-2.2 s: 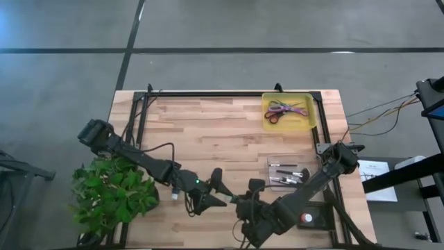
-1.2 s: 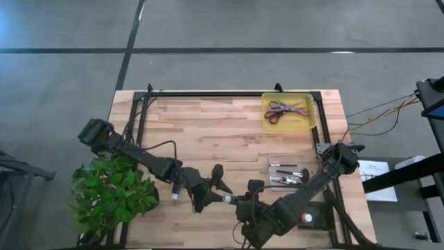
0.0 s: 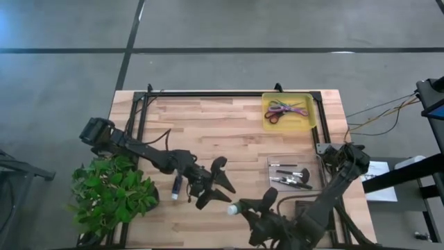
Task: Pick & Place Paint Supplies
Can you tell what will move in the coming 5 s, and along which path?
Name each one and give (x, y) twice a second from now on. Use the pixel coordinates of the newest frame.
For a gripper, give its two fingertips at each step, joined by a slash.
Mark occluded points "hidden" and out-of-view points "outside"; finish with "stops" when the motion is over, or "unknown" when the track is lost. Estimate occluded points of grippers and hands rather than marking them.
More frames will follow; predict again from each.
green paint bottle: (239, 207) (232, 206) (227, 205) (225, 205) (222, 204) (221, 202) (225, 195) (234, 183) (230, 183) stops
robot's left gripper: (235, 196)/(230, 204) (233, 196)/(229, 205) (230, 200)/(226, 209) (227, 204)/(223, 212) (228, 204)/(224, 212) (228, 206)/(225, 211) (227, 206)/(225, 211) (239, 184)/(236, 189) (236, 184)/(233, 190) stops
robot's right gripper: (238, 206)/(240, 200) (233, 203)/(236, 197) (226, 200)/(227, 194) (226, 200)/(227, 194) (223, 198)/(224, 191) (223, 200)/(224, 193) (231, 207)/(233, 195) (236, 215)/(238, 199) (236, 210)/(235, 194) (235, 200)/(232, 186) (231, 195)/(228, 180)

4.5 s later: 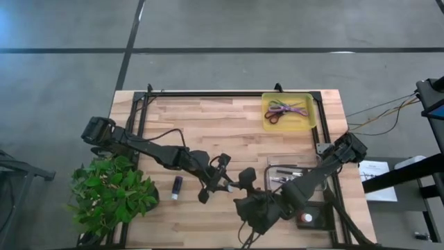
green paint bottle: (228, 185) (228, 185) (228, 185) (238, 188) (250, 191) (273, 200) (298, 209) (305, 211) hidden hidden hidden
robot's left gripper: (235, 186)/(232, 192) (235, 186)/(232, 192) (236, 186)/(232, 192) (238, 177)/(235, 184) (240, 166)/(236, 177) (240, 168)/(235, 179) (240, 170)/(235, 182) (237, 170)/(232, 182) stops
robot's right gripper: (234, 200)/(231, 185) (231, 195)/(228, 180) (231, 190)/(229, 184) (232, 189)/(230, 184) (250, 196)/(250, 190) (277, 211)/(277, 204) (299, 214)/(300, 207) (302, 210)/(304, 204) (303, 202)/(306, 197) (306, 202)/(309, 198) (312, 205)/(316, 201)

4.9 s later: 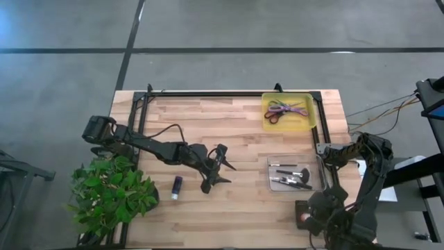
robot's left gripper: (236, 171)/(231, 182) (236, 171)/(231, 182) (236, 171)/(231, 182) (236, 171)/(231, 182) (236, 171)/(231, 182) (236, 171)/(231, 182) (219, 169)/(214, 181) (197, 171)/(192, 183) (184, 167)/(180, 177) (180, 166)/(172, 173) (183, 168)/(174, 173)
robot's right gripper: (311, 204)/(314, 200) (319, 207)/(323, 204) (317, 215)/(321, 211) (316, 219)/(319, 215) (315, 222)/(320, 216) (315, 223)/(322, 214) (293, 213)/(298, 202) (277, 200)/(281, 189) stops

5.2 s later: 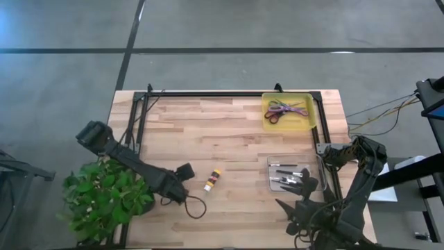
potted plant: (108, 199) (106, 201) (107, 201) (107, 201) (106, 201) (106, 202) (105, 203) (105, 205) (104, 210) stops
robot's left gripper: (183, 173)/(174, 177) (186, 178)/(177, 182) (185, 176)/(181, 179) (186, 163)/(182, 165) (193, 171)/(190, 173) (198, 171)/(188, 175) (197, 178)/(184, 180) (185, 181)/(172, 182) (185, 184)/(171, 181) (186, 179)/(173, 182) (185, 163)/(174, 171)

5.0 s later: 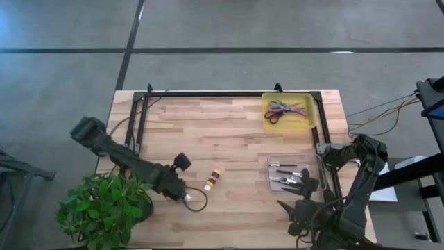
dark blue paint bottle: (180, 192) (178, 194) (178, 193) (186, 188) (203, 181) (219, 171) (219, 170) (219, 170) (219, 170) (221, 171) (224, 159)
robot's left gripper: (185, 163)/(174, 171) (181, 181)/(174, 197) (179, 188)/(172, 203) (180, 183)/(177, 190) (198, 173)/(197, 180) (217, 163)/(216, 170) (218, 163)/(217, 170) (218, 163)/(217, 170) (218, 163)/(217, 170) (218, 163)/(217, 170) (216, 146)/(216, 152)
robot's right gripper: (278, 200)/(282, 188) (279, 202)/(283, 190) (279, 203)/(283, 191) (279, 203)/(283, 191) (271, 207)/(275, 195) (246, 192)/(249, 182) (230, 186)/(231, 177) (223, 181)/(224, 172) (224, 180)/(224, 171) (224, 177)/(224, 173) (231, 170)/(232, 165)

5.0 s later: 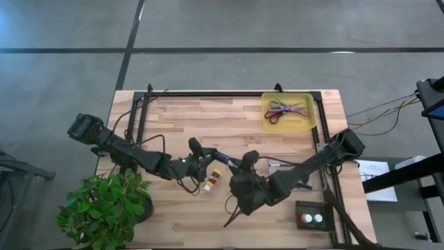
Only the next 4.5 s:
dark blue paint bottle: (224, 159) (228, 164) (229, 168) (238, 169) (249, 169) (257, 171) (269, 172) (283, 174) (290, 179) (292, 182)
robot's left gripper: (216, 146)/(216, 152) (220, 155)/(220, 162) (217, 148)/(217, 156) (208, 125)/(213, 140) (210, 124)/(217, 142) (215, 132)/(219, 152) (214, 131)/(218, 151) (212, 137)/(215, 157) (213, 142)/(213, 162) (213, 142)/(213, 162)
robot's right gripper: (231, 170)/(232, 165) (235, 173)/(236, 168) (236, 172)/(237, 168) (245, 176)/(247, 171) (254, 173)/(256, 168) (262, 174)/(264, 169) (277, 176)/(279, 170) (291, 175)/(292, 169) (298, 186)/(299, 180) (300, 193)/(301, 188)

